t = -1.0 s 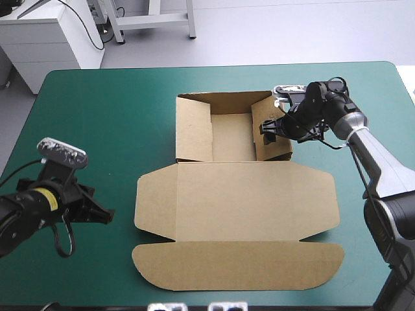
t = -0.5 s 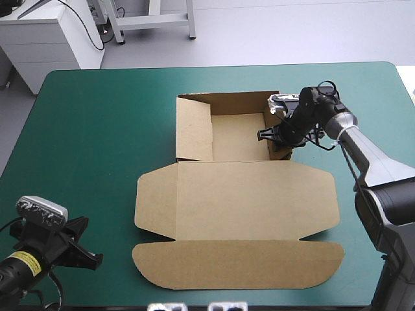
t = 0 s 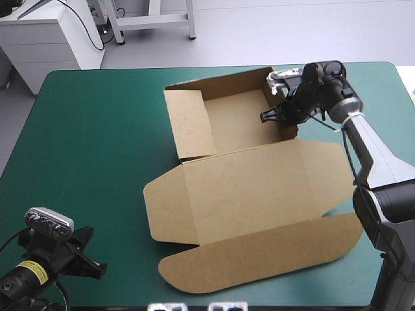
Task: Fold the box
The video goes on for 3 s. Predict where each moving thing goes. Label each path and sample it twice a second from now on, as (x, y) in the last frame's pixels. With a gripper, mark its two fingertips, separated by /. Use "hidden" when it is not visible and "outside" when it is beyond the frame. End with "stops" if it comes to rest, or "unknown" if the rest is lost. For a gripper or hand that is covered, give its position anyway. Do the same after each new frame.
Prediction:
brown cardboard box: (250, 185) (319, 109) (350, 122) (340, 150) stops
left gripper: (92, 229)/(106, 267) (95, 232)/(108, 269) (96, 229)/(110, 266) (96, 229)/(110, 266) (96, 228)/(110, 266) (99, 224)/(112, 263) (101, 213)/(113, 256)
right gripper: (261, 117)/(278, 124) (338, 55)/(358, 60) (379, 70)/(399, 77) (372, 101)/(392, 116) (376, 79)/(382, 90) (339, 95)/(337, 78) (286, 163)/(300, 134)

